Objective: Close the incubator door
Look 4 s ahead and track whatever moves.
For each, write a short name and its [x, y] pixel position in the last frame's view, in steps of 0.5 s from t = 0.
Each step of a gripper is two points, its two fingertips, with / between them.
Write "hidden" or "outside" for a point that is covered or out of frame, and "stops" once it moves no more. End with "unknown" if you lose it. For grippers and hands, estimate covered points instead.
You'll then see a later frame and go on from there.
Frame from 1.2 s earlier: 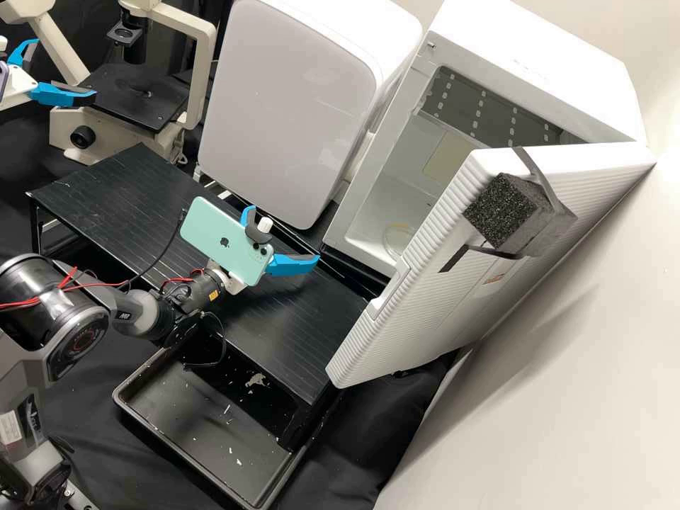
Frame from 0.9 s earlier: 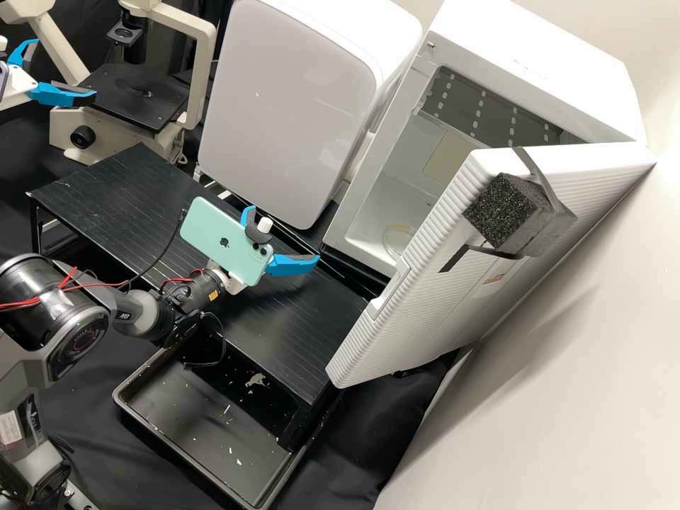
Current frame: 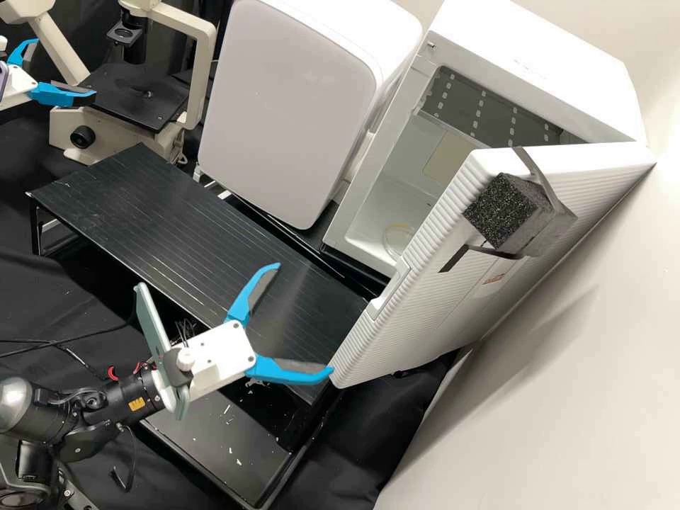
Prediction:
white incubator door: [478, 258] [478, 258] [478, 258] [477, 257] [476, 256] [476, 255] [476, 255] [472, 245] [467, 231]
robot's right gripper: [328, 372]/[278, 272] [359, 401]/[319, 301] [361, 396]/[320, 296] [355, 369]/[307, 274] [327, 312]/[257, 230] [357, 376]/[307, 275] [375, 375]/[327, 281] [374, 358]/[324, 266] [339, 276]/[267, 208]

